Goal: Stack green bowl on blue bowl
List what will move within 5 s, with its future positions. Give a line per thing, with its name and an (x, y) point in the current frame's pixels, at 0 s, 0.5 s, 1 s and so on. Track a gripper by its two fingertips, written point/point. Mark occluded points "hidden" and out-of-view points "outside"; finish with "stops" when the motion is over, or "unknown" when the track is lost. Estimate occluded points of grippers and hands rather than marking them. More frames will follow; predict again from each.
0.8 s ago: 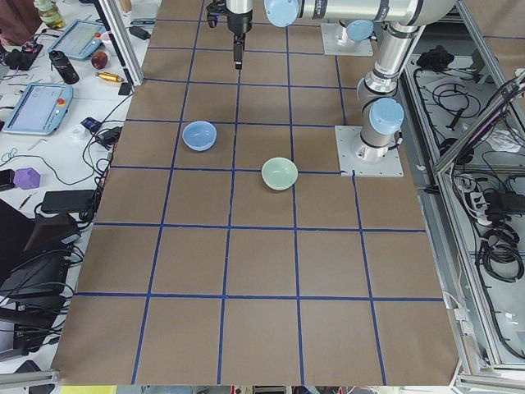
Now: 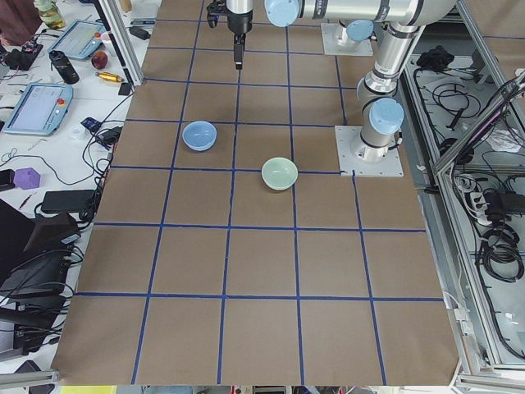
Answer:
green bowl: (280, 173) (280, 173) (280, 173) (280, 173) (280, 173) (280, 173) (280, 173) (279, 173) (268, 165) (254, 156) (226, 142)
black robot gripper: (239, 69)/(239, 65) (242, 88)/(241, 84) (246, 108)/(242, 104) (249, 127)/(244, 123) (263, 161)/(261, 155) (274, 185)/(274, 178) (277, 188)/(277, 182) (280, 189)/(280, 185) (268, 184)/(268, 179) (254, 177)/(254, 172) (225, 161)/(226, 157)

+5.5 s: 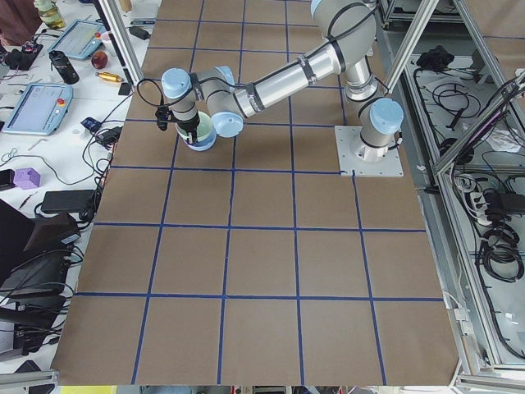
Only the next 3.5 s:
black robot gripper: (194, 144)/(194, 141) (191, 145)/(192, 141) (196, 148)/(196, 144) (198, 145)/(199, 140) (201, 124)/(199, 118) (214, 102)/(213, 97) (230, 81)/(229, 75) (240, 67)/(240, 62)

